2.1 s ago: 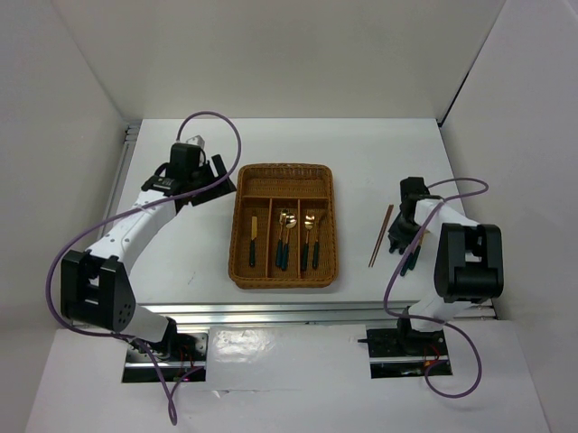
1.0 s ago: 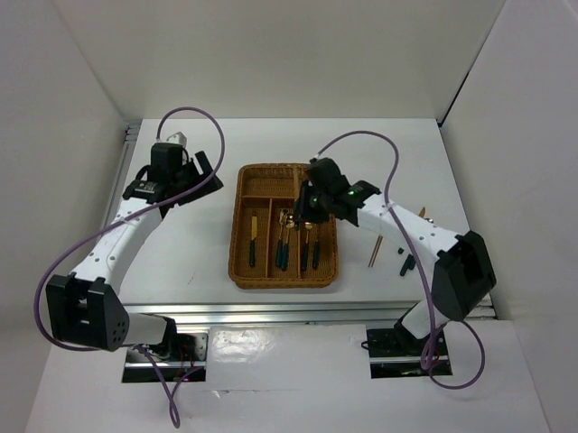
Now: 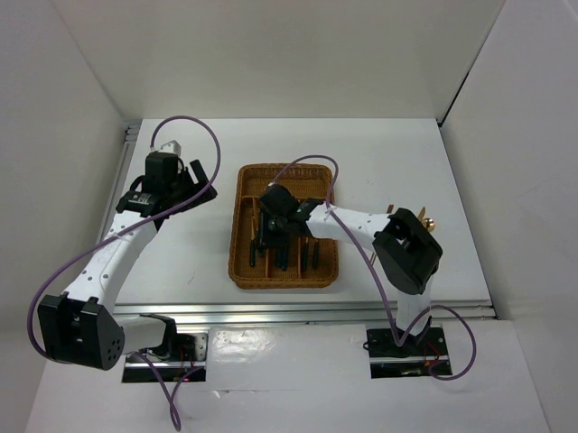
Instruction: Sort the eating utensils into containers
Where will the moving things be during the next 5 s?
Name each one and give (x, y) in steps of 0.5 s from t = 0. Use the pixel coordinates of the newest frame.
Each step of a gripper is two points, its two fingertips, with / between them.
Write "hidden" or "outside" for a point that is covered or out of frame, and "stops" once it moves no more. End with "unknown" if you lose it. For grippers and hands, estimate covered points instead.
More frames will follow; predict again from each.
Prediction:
gold knife with dark green handle: (412, 230) (412, 230) (412, 230) (412, 230) (412, 230) (412, 230) (411, 230) (409, 226) (359, 218) (295, 217) (256, 218)
robot's right gripper: (256, 247)/(261, 247) (249, 243)/(263, 244) (335, 181)/(360, 193) (400, 224)/(421, 245) (395, 233)/(410, 246) (395, 238)/(407, 248) (397, 241)/(405, 247) (398, 240)/(402, 243) (353, 196)/(358, 198) (278, 234)/(283, 234) (256, 238)/(260, 239)

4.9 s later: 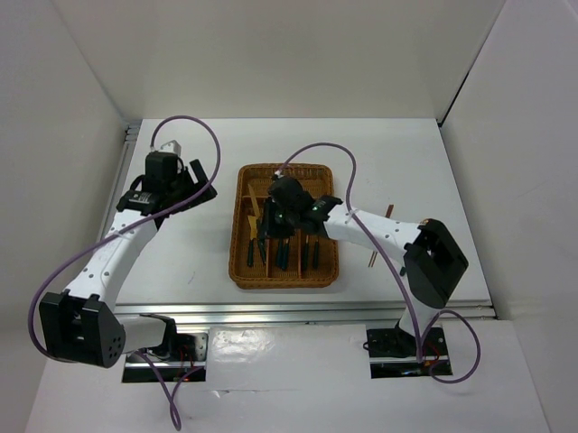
gold knife with dark green handle: (256, 215) (256, 226) (254, 240) stops
gold fork with dark green handle: (413, 250) hidden hidden (413, 250) (413, 250) (413, 250) (413, 251) (414, 251) (414, 251) (411, 248) (403, 243)
robot's right gripper: (258, 236)/(262, 236) (256, 246)/(261, 246) (252, 233)/(268, 234) (385, 203)/(398, 215) (402, 240)/(412, 250) (395, 250)/(406, 260) (393, 247)/(407, 259) (398, 249)/(413, 260) (397, 255)/(412, 265) (397, 256)/(407, 263) (391, 255)/(396, 259)

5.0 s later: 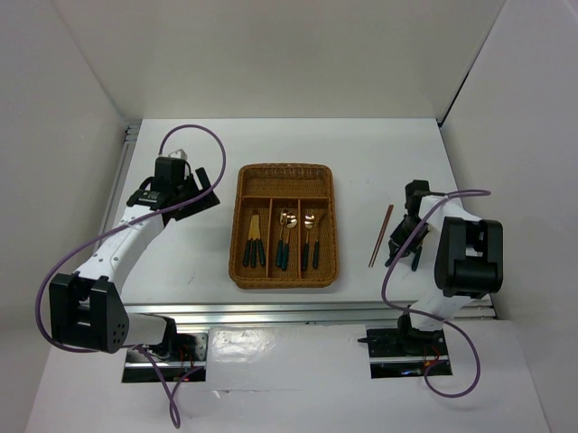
gold fork with dark green handle: (403, 243) (397, 230) (341, 219) (308, 219) (300, 221) (314, 240) (314, 246) stops
robot's right gripper: (391, 255)/(396, 258) (383, 241)/(387, 244) (315, 217)/(320, 218) (288, 235)/(293, 235) (291, 235)/(296, 235) (313, 250)/(318, 251) (314, 236)/(329, 237) (395, 226)/(409, 233) (403, 247)/(415, 253) (404, 249)/(425, 259) (406, 254)/(418, 259)

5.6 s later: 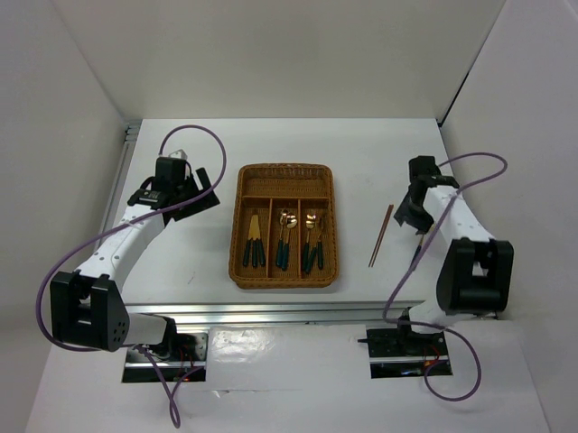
gold spoon with dark green handle: (420, 245) (420, 245) (420, 245) (420, 245) (420, 245) (417, 244) (409, 233) (399, 216) stops
copper chopstick: (379, 235) (379, 235) (379, 235) (379, 235) (379, 235) (379, 235) (374, 232) (364, 226) stops
copper chopstick: (382, 236) (382, 236) (382, 236) (382, 236) (382, 236) (382, 236) (377, 233) (367, 226) stops
robot's left gripper: (193, 211)/(218, 200) (226, 201)/(251, 198) (267, 195)/(291, 199) (268, 200)/(292, 204) (264, 200)/(288, 203) (261, 199)/(286, 202) (260, 199)/(285, 202) (259, 199)/(284, 201) (258, 198)/(283, 202) (246, 189)/(272, 191) (239, 188)/(266, 190)
robot's right gripper: (402, 224)/(417, 232) (404, 219)/(423, 234) (413, 246)/(422, 253) (430, 246)/(430, 246) (427, 260)/(427, 260) (418, 259)/(418, 259) (404, 242)/(404, 242) (382, 225)/(382, 225) (377, 199)/(393, 209) (381, 195)/(402, 216) (388, 205)/(398, 221)

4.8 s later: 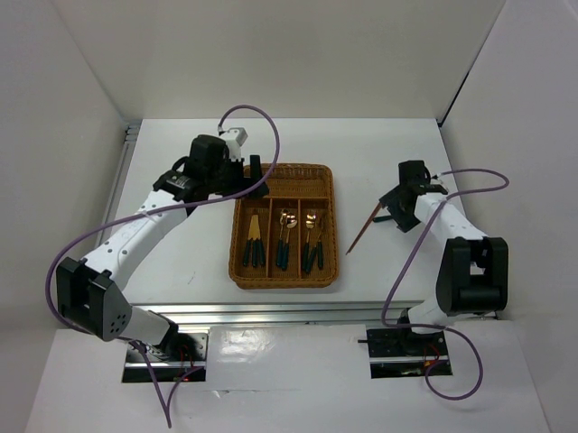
gold spoon with dark green handle: (399, 216) (399, 216) (399, 216) (400, 216) (400, 216) (400, 215) (398, 203) (369, 190) (309, 209) (289, 232) (291, 241)
robot's left gripper: (241, 187)/(268, 190) (236, 187)/(263, 188) (233, 186)/(260, 187) (229, 188)/(257, 188) (227, 189)/(254, 189) (226, 188)/(253, 188) (224, 190)/(251, 189) (218, 189)/(245, 187) (198, 195)/(227, 190) (187, 198)/(217, 192) (187, 201)/(216, 194)
robot's right gripper: (385, 207)/(399, 225) (387, 212)/(395, 226) (385, 210)/(393, 223) (385, 211)/(392, 223) (384, 214)/(391, 225) (385, 215)/(389, 221) (386, 217)/(389, 220) (360, 195)/(364, 198) (295, 222)/(301, 223) (284, 247)/(289, 247) (278, 245)/(293, 246)

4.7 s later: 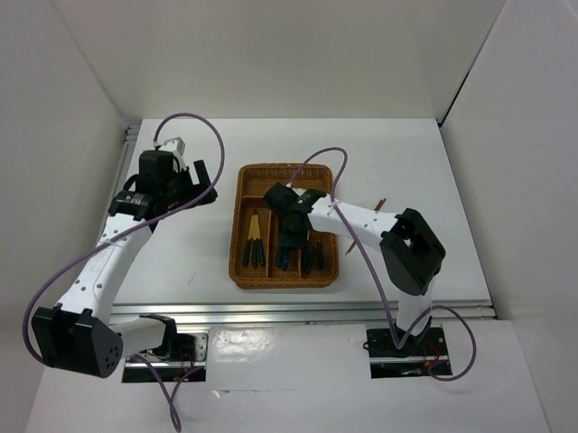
copper chopstick: (367, 226) (367, 226) (367, 226) (367, 226) (367, 226) (367, 226) (367, 226) (367, 226) (369, 224) (371, 221) (355, 179)
robot's right gripper: (284, 249)/(289, 249) (275, 234)/(291, 235) (366, 189)/(376, 194) (377, 211)/(383, 215) (375, 214)/(381, 218) (374, 216)/(380, 220) (373, 215)/(379, 219) (372, 213)/(378, 216) (377, 211)/(378, 212) (378, 211)/(379, 211) (365, 164)/(366, 164)

